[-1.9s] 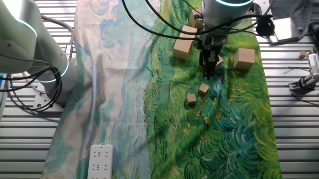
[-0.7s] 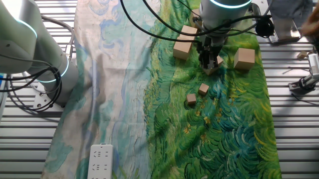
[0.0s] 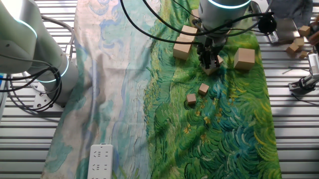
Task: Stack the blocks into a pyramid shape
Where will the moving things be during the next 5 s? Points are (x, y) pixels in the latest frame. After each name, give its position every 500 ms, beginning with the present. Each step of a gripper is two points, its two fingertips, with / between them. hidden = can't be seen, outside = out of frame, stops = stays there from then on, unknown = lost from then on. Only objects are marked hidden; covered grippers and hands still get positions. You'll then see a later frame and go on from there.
gripper: (203, 65)/(203, 65) (203, 63)/(203, 63) (209, 63)/(209, 63) (224, 64)/(224, 64) (236, 63)/(236, 63) (238, 60)/(238, 60) (228, 54)/(228, 54) (219, 53)/(219, 53) (215, 54)/(216, 55) (212, 51)/(218, 59) (207, 47)/(220, 64)

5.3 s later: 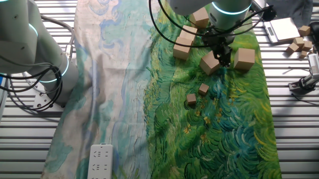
large wooden cube: (211, 63) (211, 63) (211, 63) (210, 63) (210, 63) (209, 64) (205, 66) (200, 69) (197, 70) stops
gripper: (206, 48)/(220, 66) (206, 52)/(218, 67) (205, 53)/(217, 68) (205, 54)/(216, 69) (207, 56)/(215, 67) (203, 58)/(213, 69) (195, 62)/(207, 70) (191, 66)/(205, 70) (189, 69)/(204, 72) (188, 68)/(202, 72) (187, 67)/(202, 72)

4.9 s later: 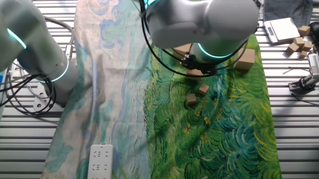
large wooden cube: (195, 70) (195, 72) (199, 75) (201, 78) (201, 80) (201, 81) (200, 84) (200, 86) (202, 84) (203, 82) (203, 81)
small wooden cube: (203, 89) (204, 90) (205, 90) (206, 92) (206, 93) (206, 94) (206, 94) (207, 96) (207, 98) stops
gripper: (188, 67)/(202, 72) (187, 68)/(202, 72) (192, 72)/(207, 75) (194, 76)/(210, 79) (194, 77)/(209, 80) (193, 80)/(209, 82) (192, 83)/(207, 85) (192, 87)/(207, 88) (193, 87)/(208, 88) (195, 83)/(210, 85) (196, 83)/(211, 86)

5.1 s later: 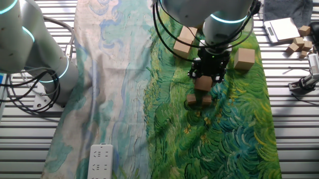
gripper: (196, 83)/(211, 86) (196, 80)/(211, 82) (196, 80)/(211, 81) (197, 81)/(211, 82) (196, 82)/(211, 81) (196, 82)/(211, 81) (196, 82)/(211, 81) (196, 82)/(211, 82) (196, 82)/(211, 81) (196, 79)/(217, 78) (198, 70)/(220, 72)

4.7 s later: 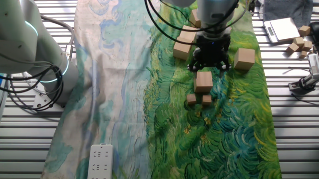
gripper: (197, 77)/(219, 77) (200, 65)/(218, 67) (200, 57)/(216, 61) (198, 60)/(212, 63) (197, 62)/(208, 65) (197, 63)/(208, 64) (197, 63)/(208, 64) (195, 59)/(206, 61) (177, 48)/(191, 52) (173, 45)/(187, 49) (174, 47)/(188, 51)

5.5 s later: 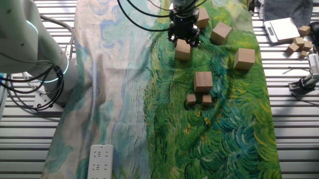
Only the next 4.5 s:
large wooden cube: (183, 50) (183, 50) (183, 50) (183, 50) (183, 50) (183, 50) (184, 50) (188, 52) (194, 57) (201, 61)
gripper: (176, 46)/(190, 50) (177, 46)/(192, 49) (175, 44)/(198, 48) (174, 45)/(198, 50) (173, 45)/(195, 51) (176, 46)/(192, 51) (178, 47)/(192, 51) (182, 50)/(196, 53) (190, 56)/(205, 58) (194, 61)/(209, 62)

